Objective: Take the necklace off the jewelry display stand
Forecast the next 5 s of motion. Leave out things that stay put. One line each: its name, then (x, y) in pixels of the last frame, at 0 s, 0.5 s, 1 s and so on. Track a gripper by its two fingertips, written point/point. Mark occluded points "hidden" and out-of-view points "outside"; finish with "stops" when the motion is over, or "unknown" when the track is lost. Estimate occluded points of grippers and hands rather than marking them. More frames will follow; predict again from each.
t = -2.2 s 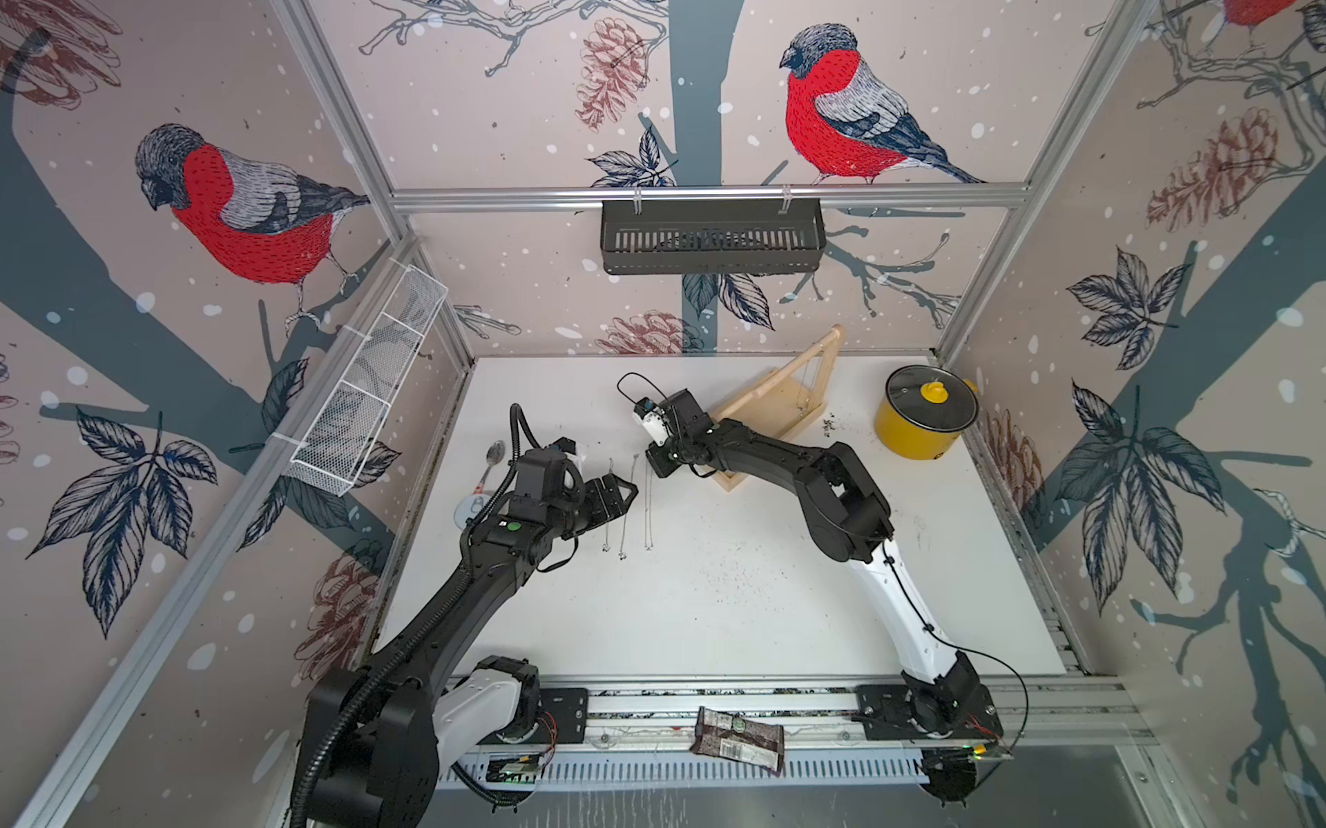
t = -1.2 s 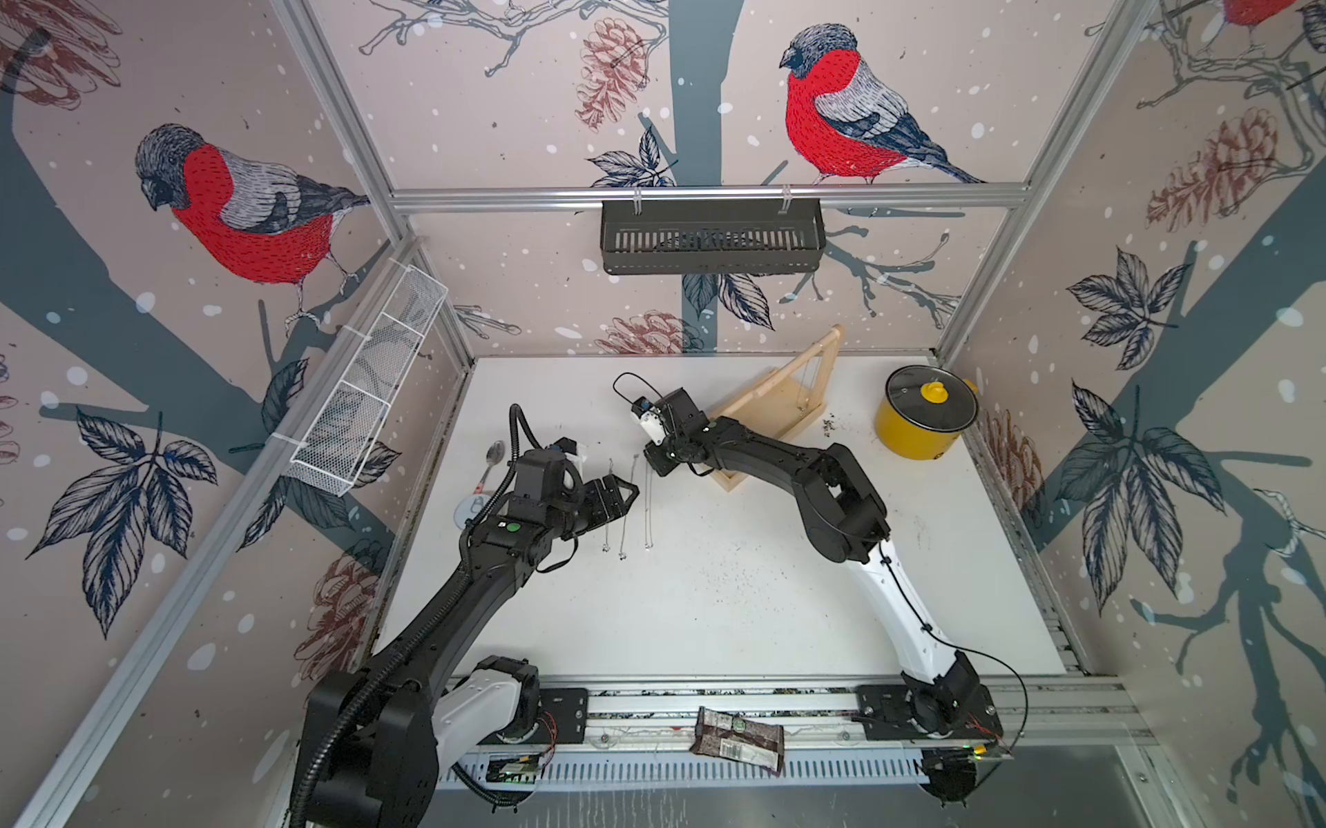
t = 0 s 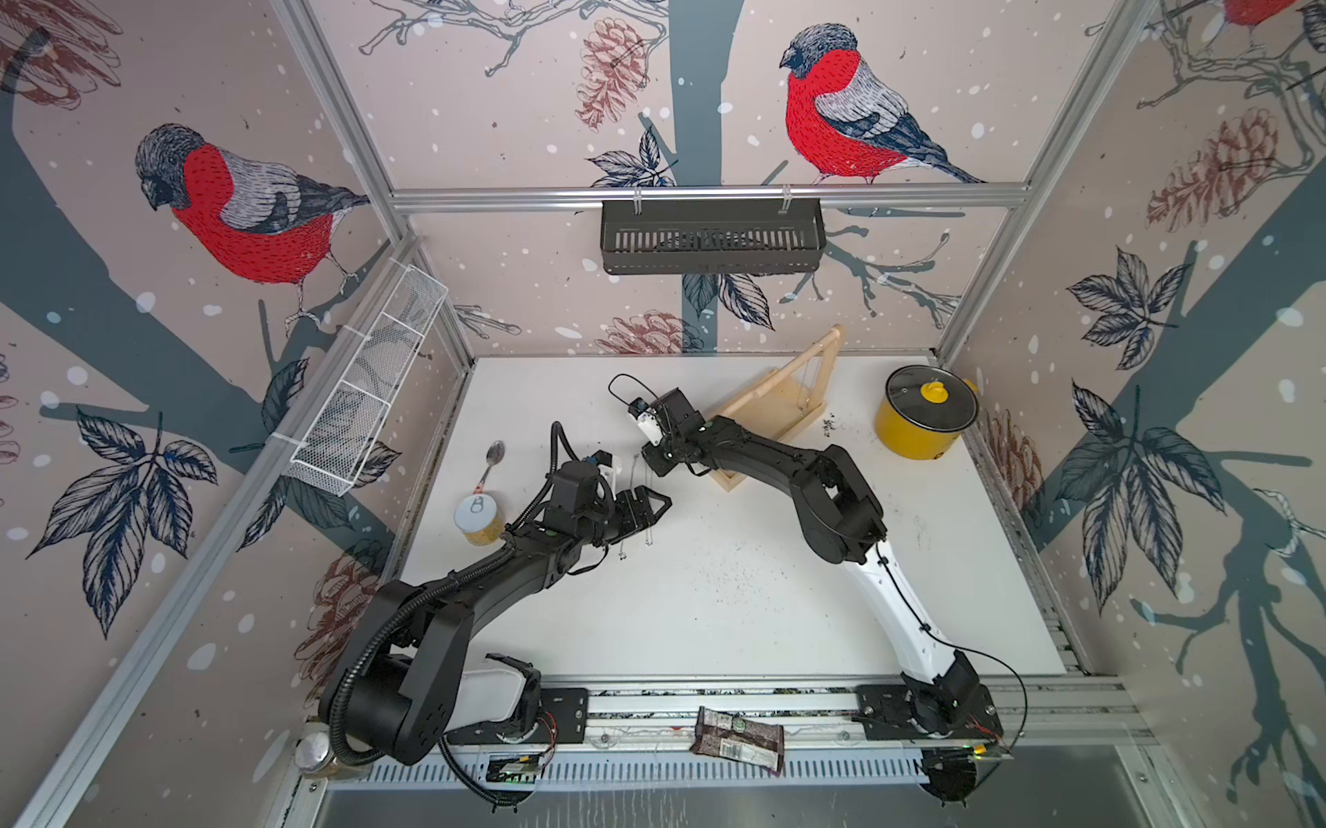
robot's left gripper: (645, 516)/(670, 502) (650, 524)/(675, 511) (650, 532)/(676, 519) (648, 536)/(674, 523) (647, 539)/(673, 525) (644, 542)/(670, 529) (641, 545)/(668, 532) (645, 526)/(671, 513) (639, 505)/(671, 493) (640, 485)/(675, 473) (645, 520)/(681, 502)
robot's right gripper: (644, 458)/(653, 451) (645, 457)/(654, 450) (645, 457)/(654, 450) (644, 458)/(655, 449) (645, 460)/(658, 449) (643, 453)/(657, 442) (644, 454)/(659, 442) (643, 442)/(660, 429) (645, 391)/(667, 379) (672, 364)/(710, 347) (708, 402)/(750, 384)

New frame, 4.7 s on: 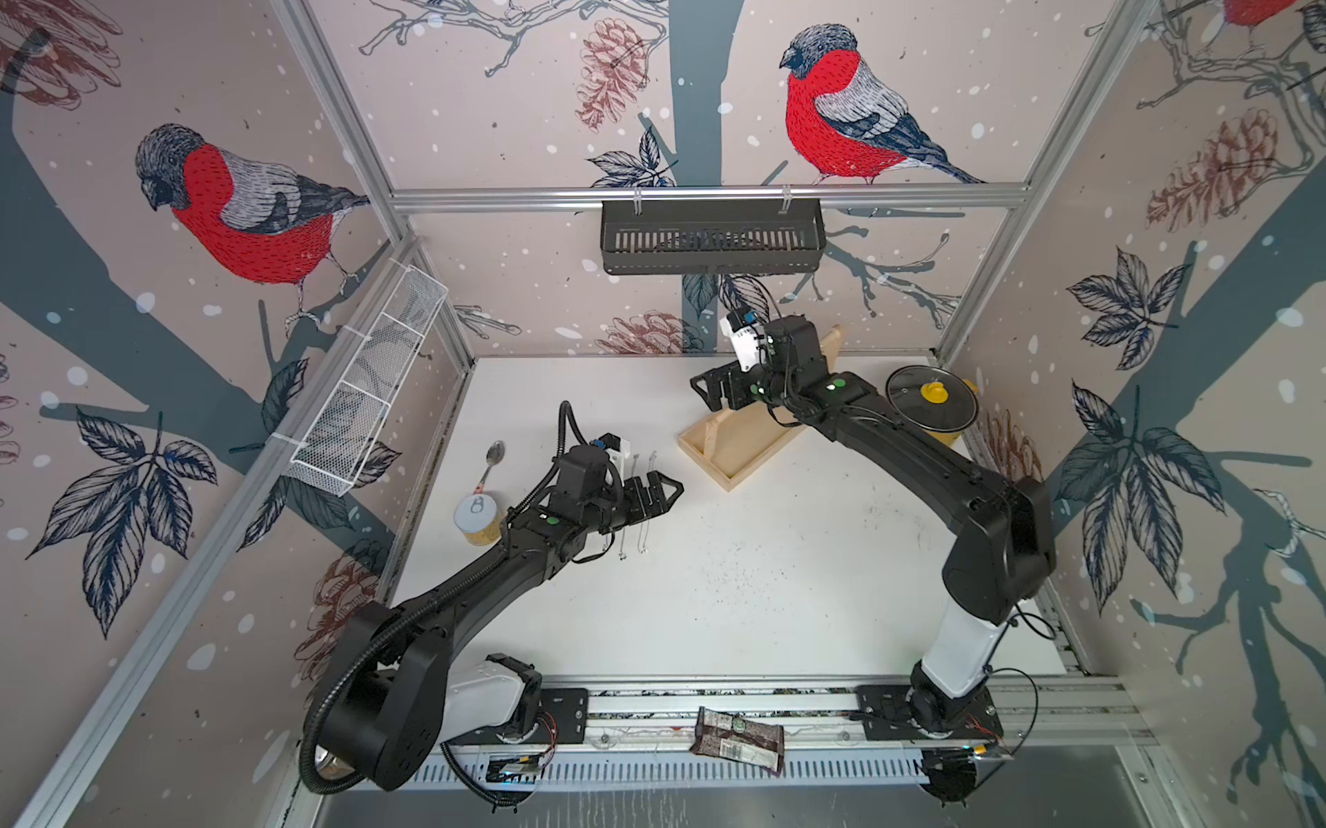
robot's left gripper: (646, 502)/(681, 487) (648, 517)/(684, 500) (664, 497)/(699, 482) (667, 465)/(703, 454) (657, 444)/(690, 431) (655, 442)/(686, 429) (649, 444)/(681, 432) (651, 448)/(682, 436) (659, 448)/(690, 435) (688, 436)/(719, 424) (698, 436)/(729, 424)
robot's right gripper: (692, 382)/(733, 366) (716, 407)/(758, 389) (707, 382)/(749, 367) (723, 373)/(768, 360) (761, 441)/(809, 439) (740, 443)/(784, 451) (742, 462)/(788, 470) (775, 469)/(823, 476) (788, 459)/(838, 465) (870, 404)/(920, 424) (852, 381)/(889, 392)

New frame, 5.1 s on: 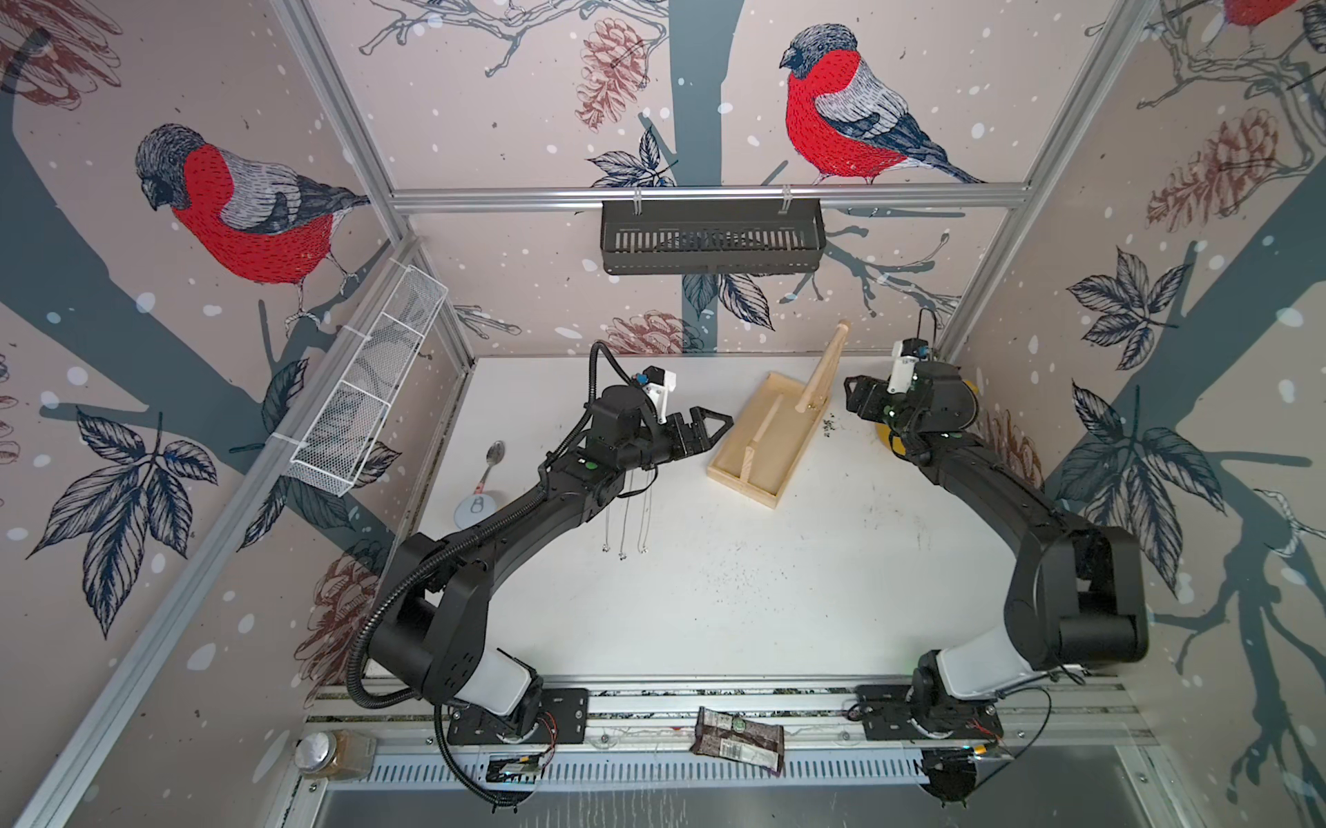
thin chain necklace: (816, 395) (816, 395) (816, 395) (816, 395) (816, 395) (816, 395) (816, 396) (812, 398) (803, 402) (786, 415) (774, 423)
robot's left gripper: (701, 432)/(732, 421) (716, 421)/(744, 409) (718, 419)/(747, 407) (718, 420)/(747, 408) (718, 419)/(748, 407) (718, 420)/(747, 407) (714, 423)/(743, 412) (710, 429)/(740, 417) (704, 434)/(734, 423) (701, 453)/(731, 443) (707, 463)/(737, 456)
robot's right gripper: (848, 381)/(883, 389) (835, 370)/(860, 371) (830, 359)/(849, 358) (828, 356)/(840, 354) (829, 354)/(834, 353) (833, 348)/(835, 348) (829, 353)/(830, 353) (819, 357)/(820, 357) (808, 362)/(809, 361) (793, 374)/(794, 374) (778, 385)/(779, 385)

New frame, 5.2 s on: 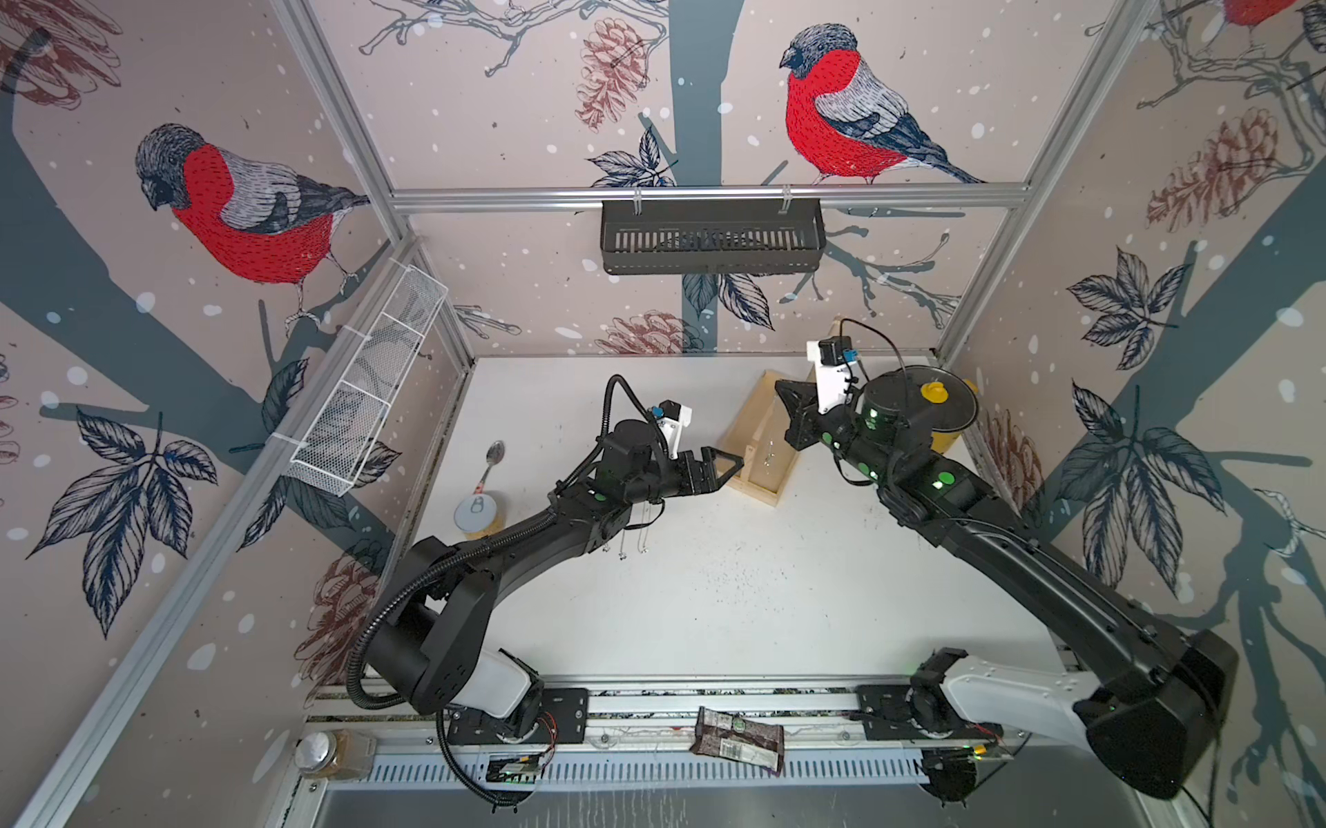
thin chain necklace: (771, 424) (765, 423) (761, 423) (757, 424) (756, 424) (756, 424) (748, 434) (729, 463) (713, 491) (704, 513) (699, 524)
robot's left gripper: (713, 467)/(742, 462) (729, 464)/(758, 467) (744, 455)/(764, 461) (751, 451)/(764, 456) (753, 453)/(761, 455) (756, 452)/(757, 453) (747, 467)/(748, 467) (722, 497)/(723, 497) (699, 531)/(700, 531) (689, 551)/(690, 551) (685, 555)/(686, 555)
robot's right gripper: (777, 384)/(779, 384) (775, 375)/(776, 375) (767, 372)/(768, 372) (761, 373)/(762, 373) (759, 373)/(760, 373) (758, 374)/(759, 374) (754, 379)/(755, 379) (739, 413)/(740, 412) (724, 449)/(725, 449) (721, 466)/(723, 466) (714, 479)/(715, 479)

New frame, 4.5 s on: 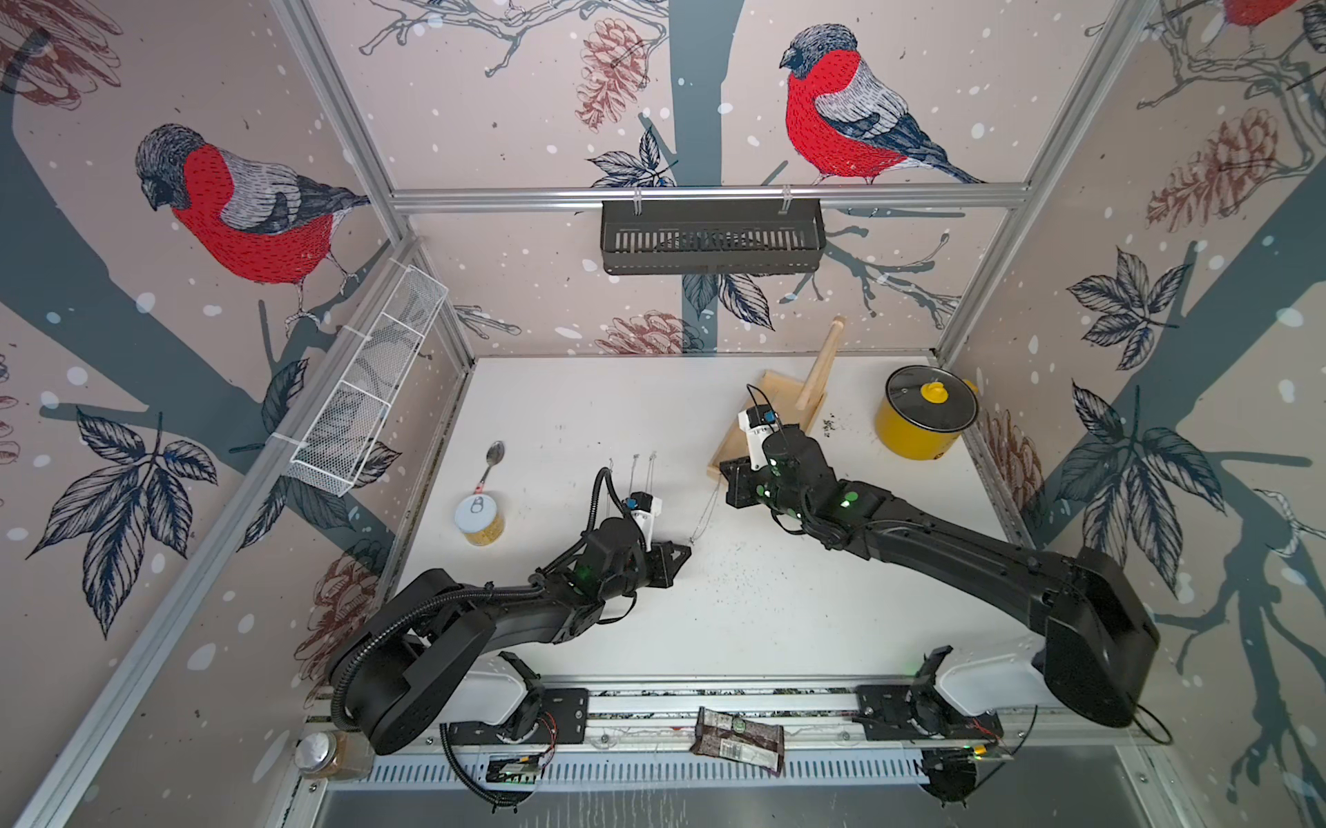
thin chain necklace: (704, 513) (699, 524) (692, 527) (684, 528) (680, 526) (680, 533) (684, 535) (687, 536) (685, 532) (690, 530) (696, 531)
robot's left gripper: (689, 551)/(690, 551) (685, 555)/(686, 555) (671, 559)/(672, 559) (662, 556)/(664, 555) (661, 553)/(662, 553) (661, 562)/(662, 561) (665, 564)/(666, 564) (665, 563)/(667, 563) (660, 560)/(662, 560) (669, 561)/(670, 561) (676, 560)/(677, 560)
robot's right gripper: (721, 466)/(723, 466) (714, 479)/(715, 479) (700, 480)/(701, 480) (692, 484)/(693, 484) (688, 481)/(689, 480) (690, 494)/(691, 493) (702, 489)/(704, 489) (699, 497)/(700, 497) (695, 493)/(696, 492) (706, 491)/(707, 490) (715, 493)/(716, 493)

